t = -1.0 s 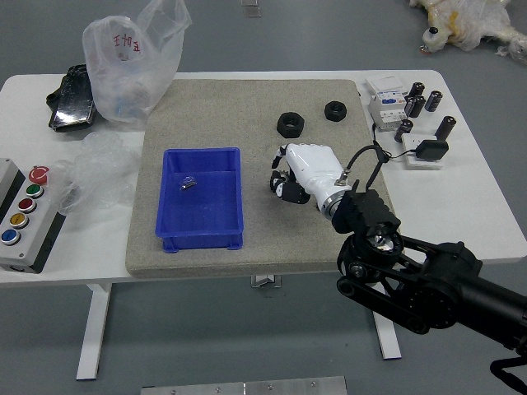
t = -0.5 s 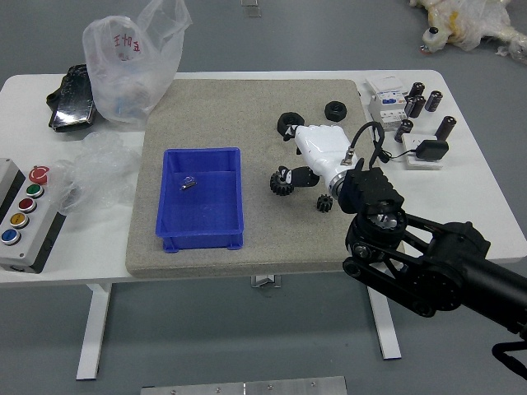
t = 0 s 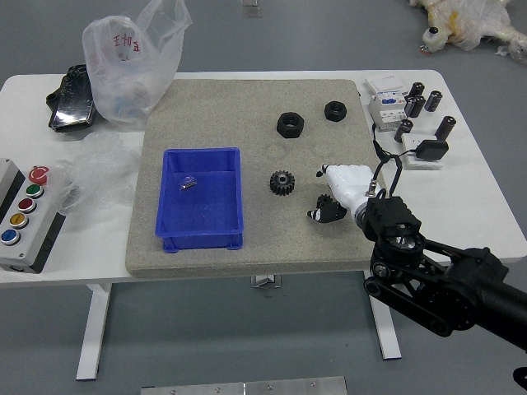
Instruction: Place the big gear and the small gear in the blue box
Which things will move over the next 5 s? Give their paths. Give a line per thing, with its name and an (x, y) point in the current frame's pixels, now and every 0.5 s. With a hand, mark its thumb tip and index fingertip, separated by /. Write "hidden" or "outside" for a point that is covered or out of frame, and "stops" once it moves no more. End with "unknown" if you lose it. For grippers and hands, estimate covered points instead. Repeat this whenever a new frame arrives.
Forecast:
small black gear: (324, 203) (324, 203) (320, 198) (310, 191) (258, 170) hidden (223, 225) stops
big black gear: (282, 183) (282, 183) (282, 183) (282, 183) (282, 183) (282, 183) (282, 183) (282, 183) (282, 183) (280, 179) (259, 137)
white and black robot hand: (309, 214)/(318, 174) (324, 213)/(329, 189) (319, 209)/(324, 189) (309, 202)/(312, 182) (239, 188)/(239, 159) (192, 204)/(189, 156) (245, 154)/(255, 107) (267, 181)/(275, 137) (267, 197)/(284, 161) (275, 192)/(281, 165) (255, 153)/(261, 121)

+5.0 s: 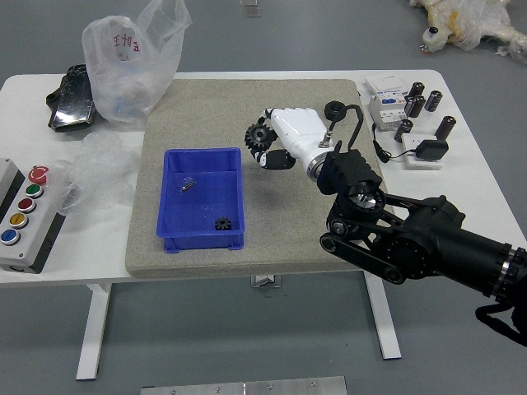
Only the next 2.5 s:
big black gear: (259, 137) (190, 193) (198, 206) (185, 213) stops
white and black robot hand: (255, 153)/(261, 121) (191, 211)/(186, 174) (206, 218)/(194, 175) (209, 187)/(207, 132) (296, 137)/(301, 96) (425, 110)/(399, 80)

